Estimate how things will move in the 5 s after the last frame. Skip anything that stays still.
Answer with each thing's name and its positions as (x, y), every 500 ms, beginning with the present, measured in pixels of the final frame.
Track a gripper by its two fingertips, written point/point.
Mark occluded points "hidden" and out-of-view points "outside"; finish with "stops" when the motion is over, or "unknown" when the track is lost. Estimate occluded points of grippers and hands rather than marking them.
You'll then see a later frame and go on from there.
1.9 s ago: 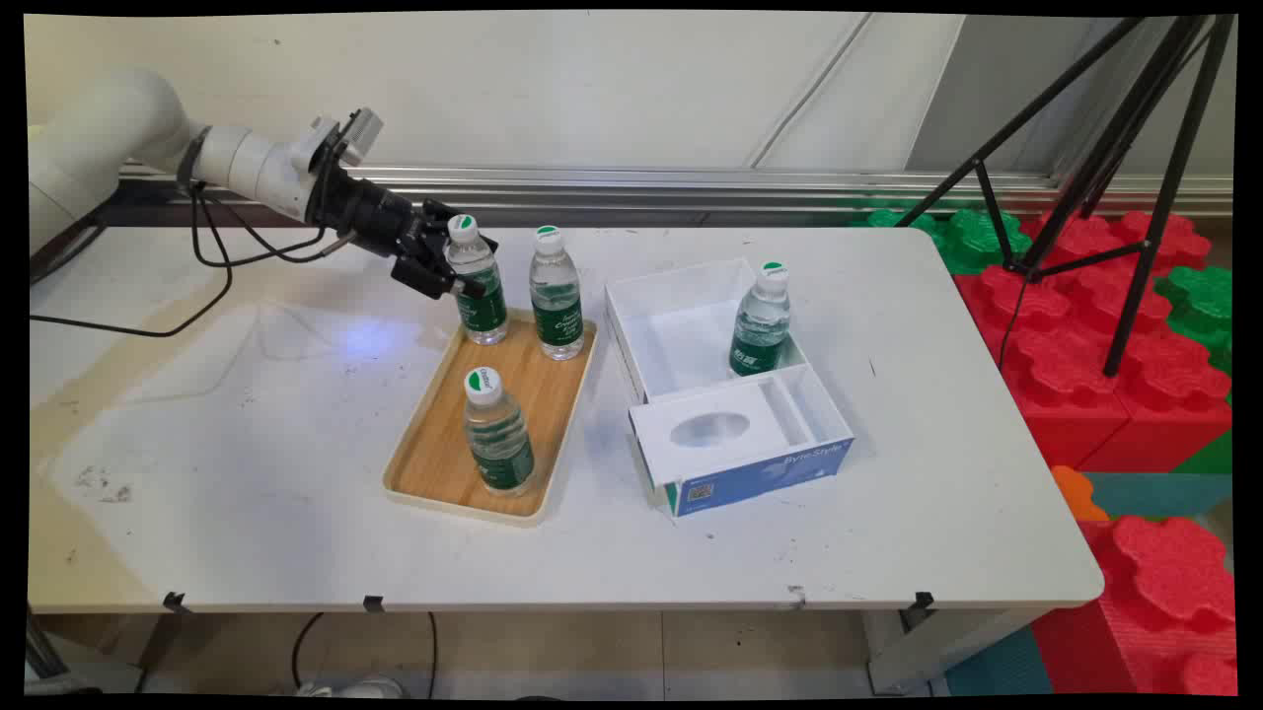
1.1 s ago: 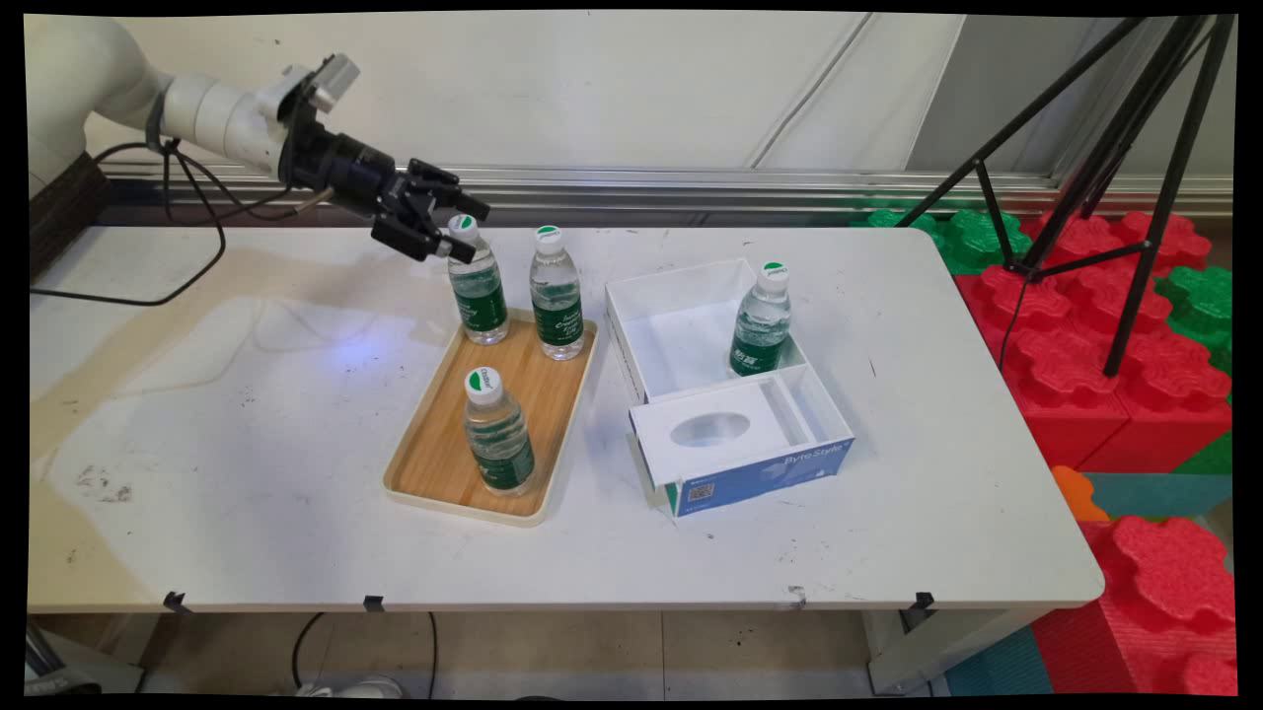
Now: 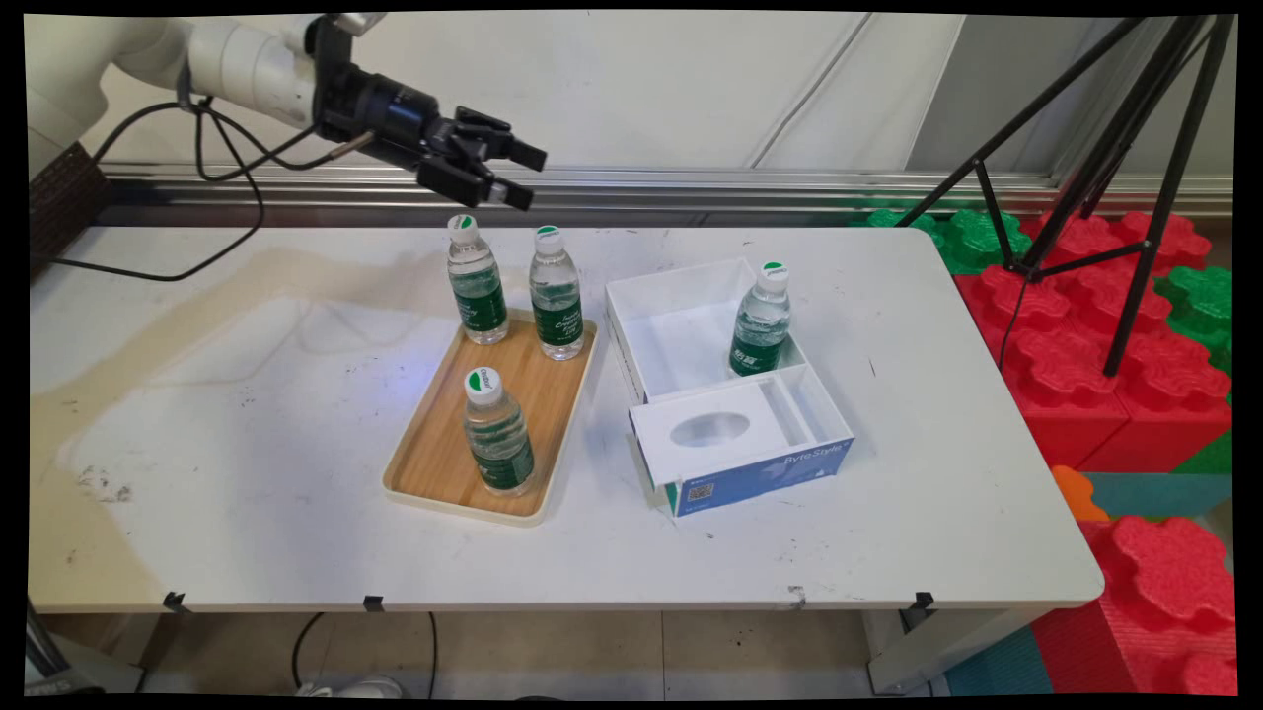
black two-finger gripper: (529, 199)/(545, 160) (584, 214)/(593, 175) (624, 239)/(629, 197) (652, 264)/(656, 221) (677, 272)/(677, 229) (696, 273)/(692, 230) (714, 274)/(706, 230) (729, 290)/(719, 245) (742, 319)/(732, 273) (755, 331)/(745, 287) (766, 337)/(755, 291)

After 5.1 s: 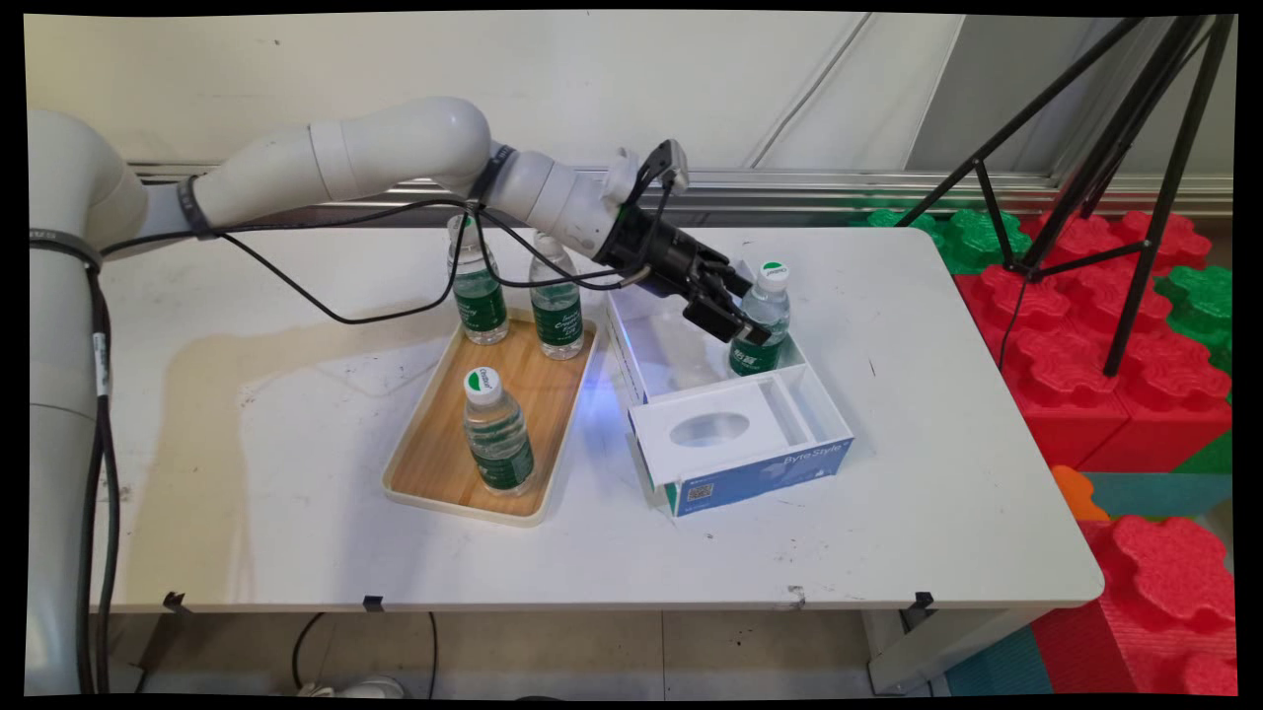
clear water bottle with green label: (760, 325) (760, 325) (762, 323) (762, 320) (753, 303) (744, 271) (731, 232) (714, 189) (687, 163) (630, 166) (558, 188)
black two-finger gripper: (768, 337)/(756, 292) (775, 338)/(762, 294) (782, 335)/(770, 298) (782, 328)/(772, 298) (774, 311)/(764, 282) (766, 279)/(758, 250) (752, 238)/(747, 210) (735, 193)/(730, 166) (707, 164)/(704, 138) (647, 166)/(649, 139) (570, 190)/(577, 161)

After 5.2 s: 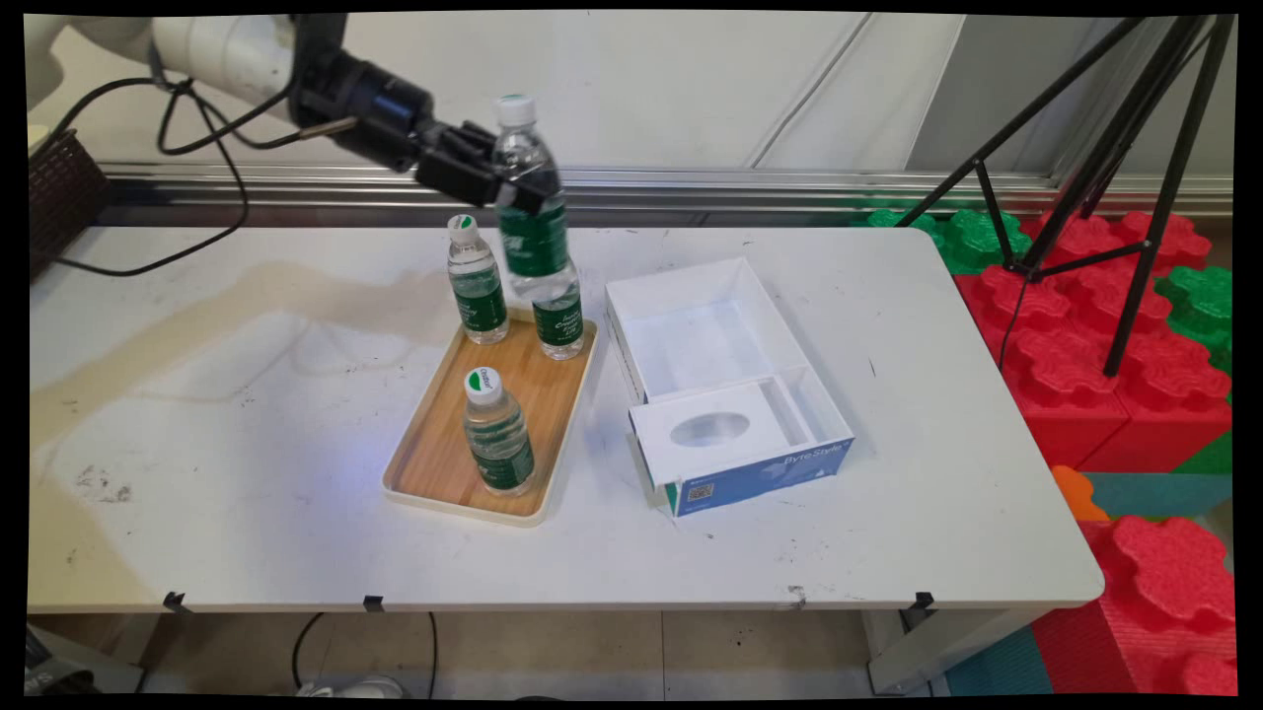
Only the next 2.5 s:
clear water bottle with green label: (529, 201) (472, 249) (436, 294) (421, 332) (425, 355) (430, 363)
black two-finger gripper: (539, 203)/(549, 174) (477, 251)/(490, 219) (439, 298)/(454, 263) (423, 339)/(439, 302) (427, 365)/(442, 325) (432, 373)/(446, 333)

